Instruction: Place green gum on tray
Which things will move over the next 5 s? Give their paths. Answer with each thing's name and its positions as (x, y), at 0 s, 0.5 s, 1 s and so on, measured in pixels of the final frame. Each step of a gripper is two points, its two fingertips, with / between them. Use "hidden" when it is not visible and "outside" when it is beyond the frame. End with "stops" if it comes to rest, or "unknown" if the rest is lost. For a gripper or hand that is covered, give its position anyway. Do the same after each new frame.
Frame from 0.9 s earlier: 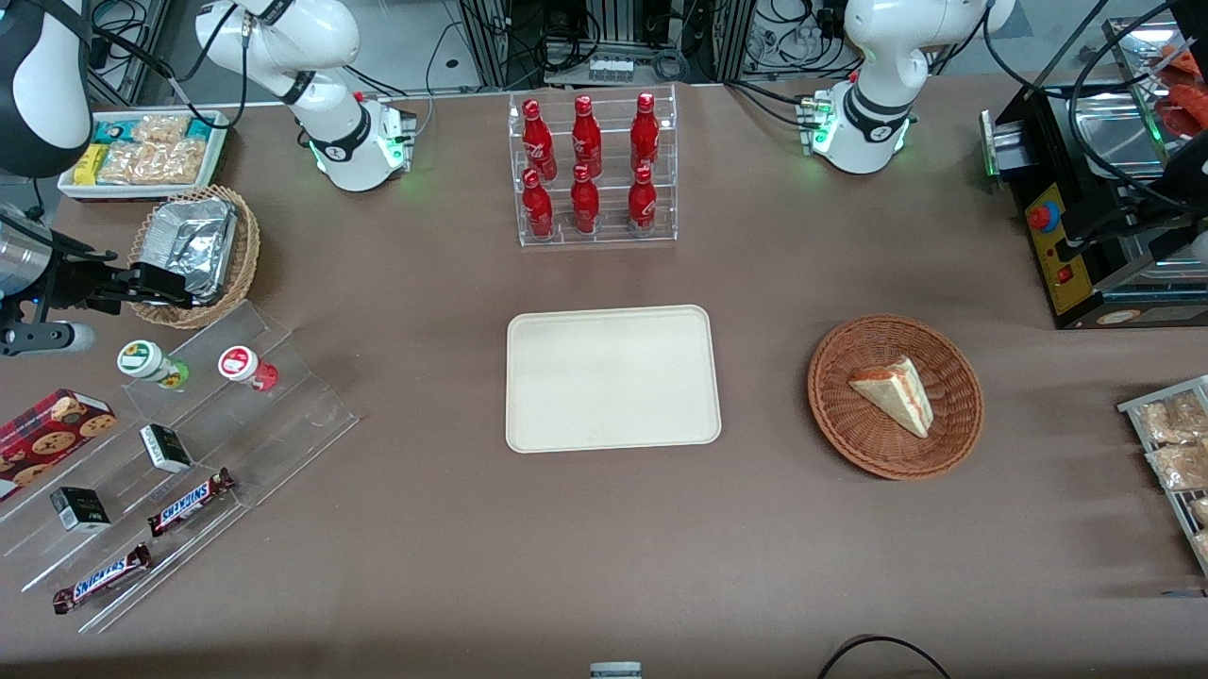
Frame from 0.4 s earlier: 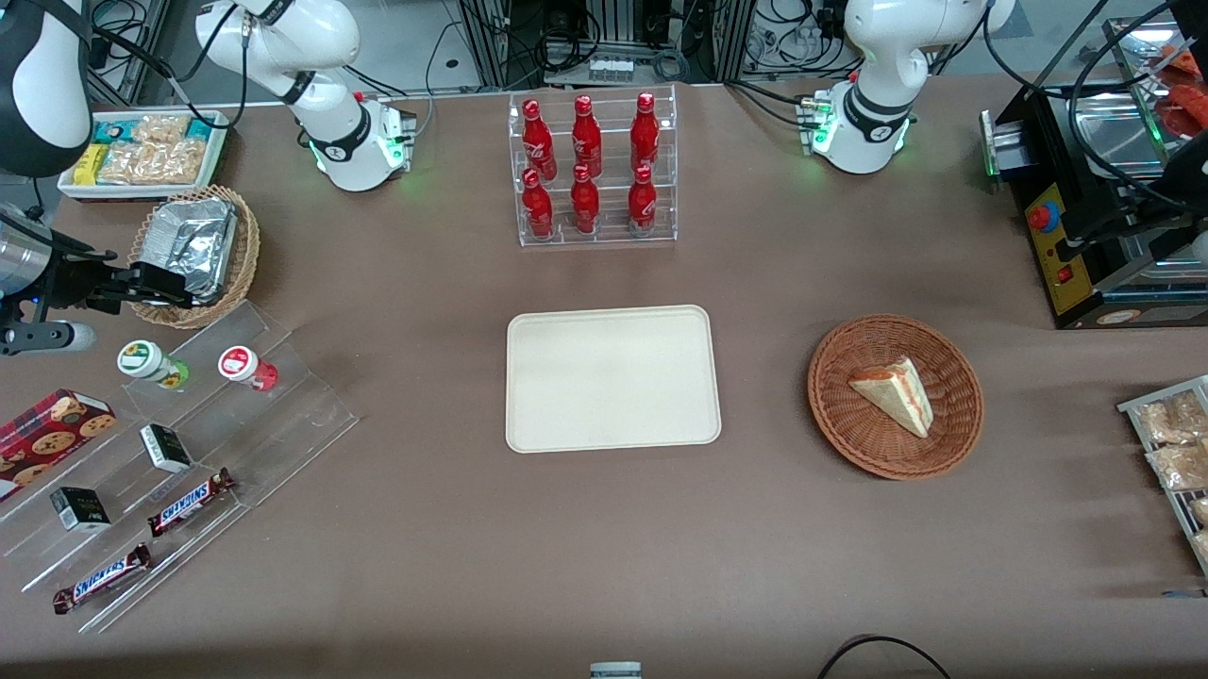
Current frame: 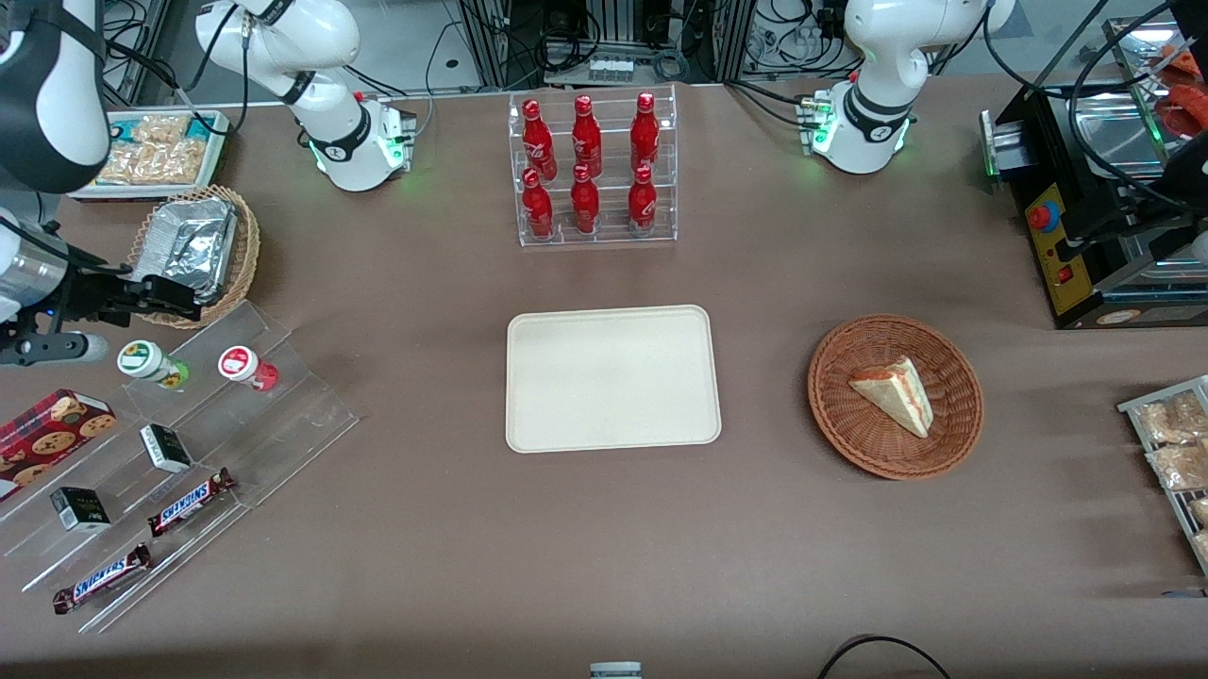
green gum bottle with white lid: (151, 364) (151, 364) (151, 364) (151, 364) (151, 364) (151, 364) (151, 364) (151, 364) (197, 360) (317, 351) (419, 342)
gripper: (133, 321)/(198, 316) (147, 343)/(208, 318) (118, 359)/(173, 320) (105, 368)/(159, 328) (99, 371)/(152, 332) (111, 381)/(163, 343) (121, 380)/(162, 350) (130, 377)/(161, 353) (170, 372)/(202, 346) (291, 360)/(324, 340) (393, 338)/(428, 327)

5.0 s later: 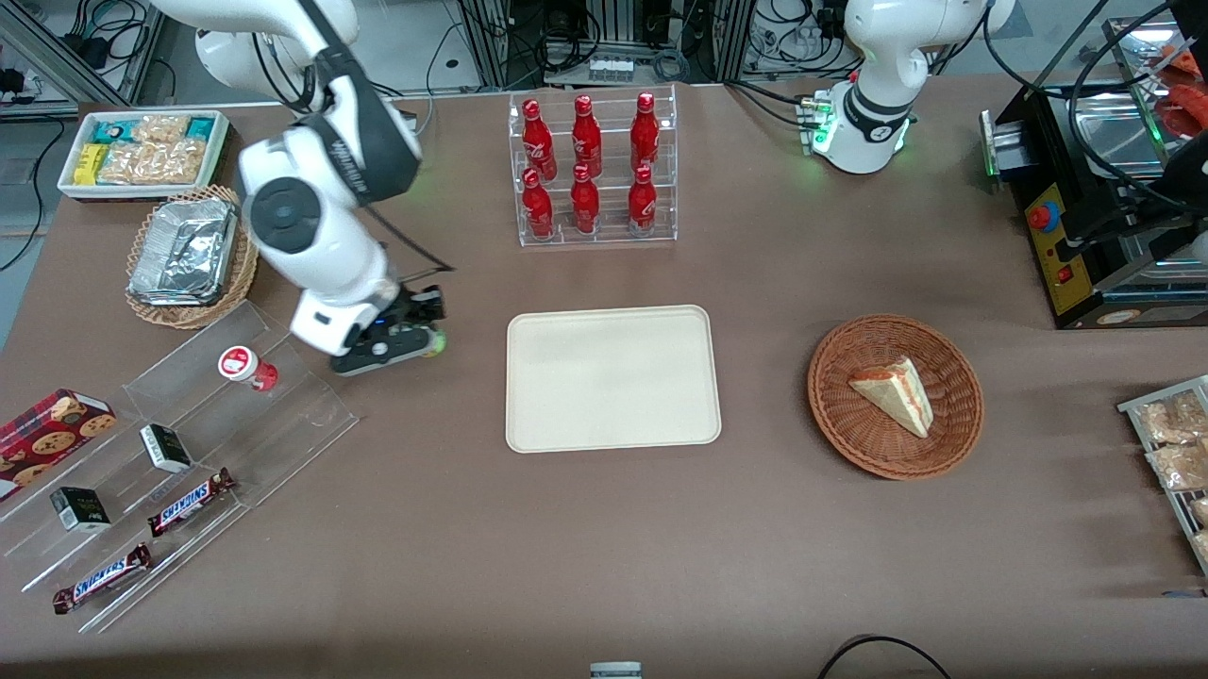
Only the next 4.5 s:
green gum bottle with white lid: (427, 341) hidden hidden hidden hidden hidden hidden (602, 368) stops
gripper: (400, 337)/(435, 327) (483, 336)/(518, 331) (555, 355)/(588, 353) (588, 362)/(620, 360) (586, 365)/(617, 363) (580, 370)/(626, 367) (574, 375)/(625, 370) (534, 364)/(590, 357) (458, 371)/(517, 361) (342, 378)/(404, 369)

